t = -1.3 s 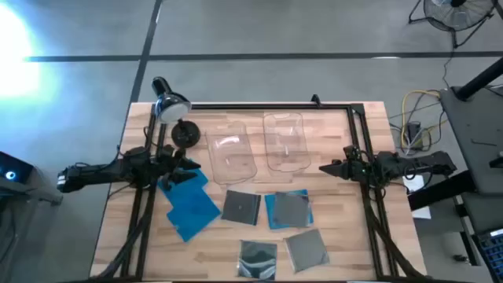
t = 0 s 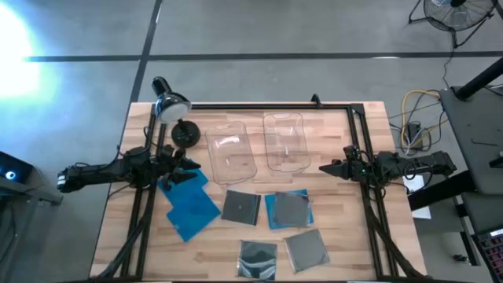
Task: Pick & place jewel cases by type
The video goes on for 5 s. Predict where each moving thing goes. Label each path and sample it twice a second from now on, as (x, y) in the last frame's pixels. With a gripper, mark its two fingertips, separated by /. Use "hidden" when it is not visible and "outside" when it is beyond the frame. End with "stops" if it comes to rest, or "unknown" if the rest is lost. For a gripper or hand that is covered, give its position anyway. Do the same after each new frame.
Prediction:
robot's left gripper: (202, 169)/(199, 176) (202, 169)/(199, 176) (202, 163)/(201, 167) (200, 154)/(199, 151) (200, 153)/(198, 151) (213, 171)/(213, 173) (243, 183)/(246, 189) (264, 196)/(269, 202) (270, 209)/(276, 216) stops
robot's right gripper: (323, 169)/(319, 168) (323, 155)/(320, 156) (318, 156)/(317, 158) (317, 194)/(322, 194) (309, 213)/(317, 212) (308, 204)/(316, 205) (305, 200)/(312, 201) (303, 201)/(310, 201) (304, 206)/(310, 205) stops

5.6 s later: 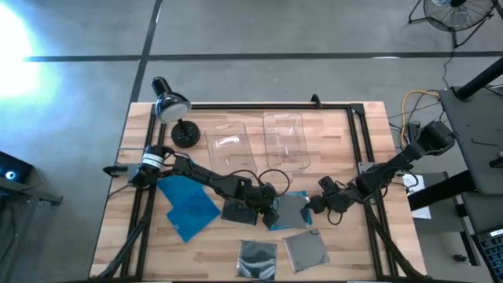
grey jewel case: (291, 211) (291, 210) (292, 209) (290, 208) (288, 195) (296, 154) (292, 142) (287, 144) (284, 148) (280, 151) (280, 152)
robot's left gripper: (270, 210)/(276, 217) (274, 207)/(279, 214) (274, 207)/(280, 213) (273, 208)/(279, 215) (262, 192)/(269, 200) (239, 162)/(247, 169) (232, 162)/(239, 170) (222, 160)/(230, 168) (212, 169)/(219, 178) (211, 206)/(217, 213) (216, 202)/(221, 210)
robot's right gripper: (305, 205)/(311, 203) (303, 205)/(308, 203) (299, 209)/(304, 207) (303, 210)/(303, 210) (300, 209)/(300, 209) (307, 155)/(307, 155) (296, 144)/(296, 144) (274, 149)/(279, 151) (278, 177)/(284, 173) (267, 206)/(274, 202) (255, 215)/(263, 214)

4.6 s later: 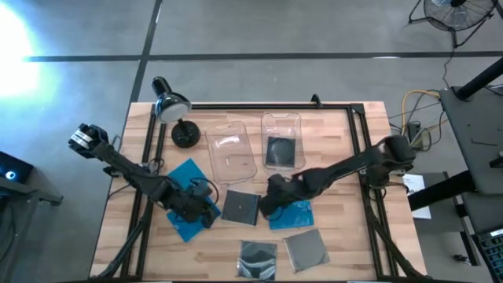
black jewel case: (241, 208) (241, 208) (241, 208) (237, 204) (243, 203) (254, 193) (273, 167) (291, 144) (285, 150) (281, 155) (281, 155)
robot's left gripper: (215, 207)/(221, 213) (216, 201)/(222, 209) (222, 210)/(226, 219) (221, 211)/(224, 220) (226, 209)/(230, 218) (226, 209)/(230, 218) (223, 220)/(226, 230) (225, 220)/(229, 229) (230, 212)/(235, 220) stops
robot's right gripper: (263, 208)/(271, 205) (254, 215)/(263, 214) (251, 209)/(259, 208) (245, 203)/(252, 199) (238, 209)/(244, 205) (241, 213)/(246, 211) (262, 211)/(263, 210) (290, 153)/(290, 153) (283, 157)/(290, 157) (319, 172)/(328, 164) (324, 228)/(332, 222)

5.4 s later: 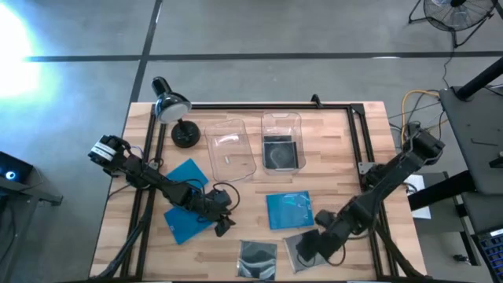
grey jewel case: (307, 250) (304, 248) (284, 237) (263, 225) (259, 222) (258, 222) (254, 216) (254, 213) (254, 213) (261, 207) (268, 202)
glossy dark jewel case: (257, 260) (256, 260) (250, 260) (244, 259) stops
blue jewel case: (289, 210) (288, 208) (282, 196) (275, 184) stops
robot's left gripper: (231, 215)/(235, 223) (231, 215)/(235, 223) (230, 215)/(234, 223) (229, 213)/(233, 221) (235, 210)/(241, 216) (235, 211)/(239, 220) (236, 212)/(238, 221) (235, 211)/(238, 220) (237, 211)/(239, 220) (241, 211)/(243, 220) (237, 204)/(240, 214)
robot's right gripper: (325, 251)/(332, 244) (330, 277)/(337, 269) (316, 269)/(323, 261) (278, 235)/(284, 229) (279, 236)/(286, 231) (269, 225)/(278, 224) (260, 210)/(268, 209) (256, 209)/(264, 204) (249, 211)/(256, 209) (256, 212)/(258, 212) (266, 205)/(266, 205)

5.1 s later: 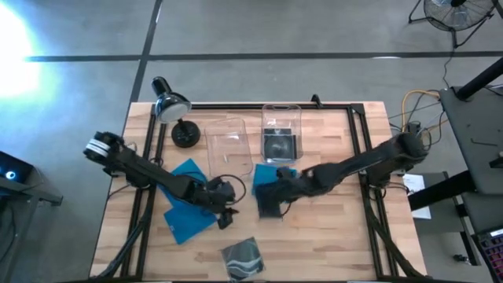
grey jewel case: (270, 200) (284, 138) (281, 134) (279, 144) stops
robot's left gripper: (235, 201)/(238, 210) (232, 185)/(237, 192) (229, 179)/(233, 185) (227, 178)/(232, 185) (224, 182)/(229, 190) (218, 192)/(219, 203) (208, 233)/(210, 243) (209, 268)/(215, 273) (224, 265)/(231, 269) (231, 256)/(237, 262) (224, 255)/(229, 264)
robot's right gripper: (269, 196)/(269, 196) (292, 127)/(292, 127) (283, 129)/(283, 129) (288, 126)/(294, 126) (292, 164)/(299, 159) (273, 229)/(280, 223) (265, 246)/(272, 240) (259, 256)/(266, 250) (259, 259)/(266, 253) (255, 256)/(262, 251) (250, 258)/(255, 250)

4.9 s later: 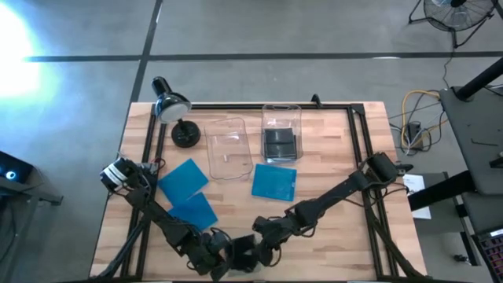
glossy dark jewel case: (241, 255) (242, 253) (243, 250) (253, 234) (289, 161) (288, 127) (284, 137) (280, 145) stops
robot's left gripper: (223, 256)/(229, 264) (225, 254)/(230, 263) (228, 250)/(233, 258) (227, 240)/(232, 248) (224, 209)/(229, 215) (218, 180)/(223, 185) (220, 162)/(226, 168) (211, 158)/(217, 164) (199, 195)/(205, 202) (203, 210)/(211, 214) (204, 210)/(211, 215)
robot's right gripper: (251, 257)/(256, 249) (241, 254)/(245, 248) (244, 252)/(248, 250) (257, 235)/(257, 235) (295, 164)/(295, 164) (292, 129)/(292, 129) (280, 135)/(285, 136) (303, 135)/(314, 130) (305, 180)/(313, 172) (283, 196)/(292, 193) (288, 201)/(294, 196)

